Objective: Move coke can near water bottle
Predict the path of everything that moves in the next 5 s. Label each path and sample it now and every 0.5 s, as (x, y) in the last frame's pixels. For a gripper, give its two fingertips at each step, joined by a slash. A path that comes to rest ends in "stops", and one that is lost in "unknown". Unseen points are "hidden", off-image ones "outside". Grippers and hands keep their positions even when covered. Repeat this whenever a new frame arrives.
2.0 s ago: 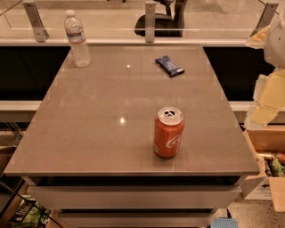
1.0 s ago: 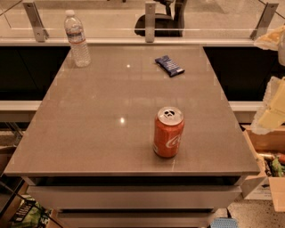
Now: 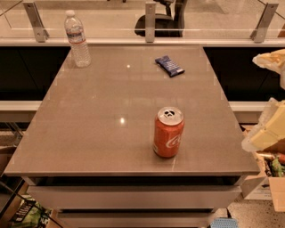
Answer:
robot gripper with yellow fingers: (254, 60)/(245, 146) (252, 71)/(236, 152) (250, 75)/(233, 154) (248, 74)/(233, 153) (241, 77)/(229, 155) (231, 81)/(221, 158) (219, 83)/(212, 158) (209, 87)/(207, 160) (199, 91)/(200, 163) (186, 94)/(191, 165) (179, 94)/(185, 165)

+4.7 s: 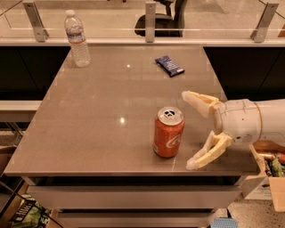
red coke can: (169, 132) (169, 132) (169, 132) (169, 132) (168, 132) (167, 133) (161, 126) (154, 113) (153, 96) (155, 80) (156, 65)
robot gripper with yellow fingers: (183, 95)/(188, 166) (178, 94)/(184, 165) (169, 96)/(176, 161) (161, 103)/(165, 150) (158, 109)/(160, 141) (157, 110)/(158, 140) (151, 103)/(153, 133) (145, 89)/(145, 119) (145, 73)/(142, 100) (146, 57)/(143, 83) (148, 41)/(143, 65)

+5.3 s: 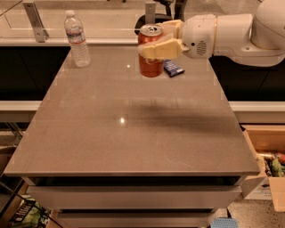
red coke can: (151, 51) (146, 50) (139, 47) (133, 47) (127, 48) (123, 48) (118, 49) (114, 49) (105, 53) (103, 56) (102, 59)
robot gripper with yellow fingers: (144, 29)/(139, 49) (140, 29)/(134, 48) (132, 26)/(126, 45) (127, 27)/(121, 44) (121, 28)/(116, 44) (117, 30)/(111, 45) (112, 31)/(106, 45) (107, 33)/(101, 47) (98, 38)/(93, 51) (97, 41)/(92, 53) (96, 44)/(90, 56)

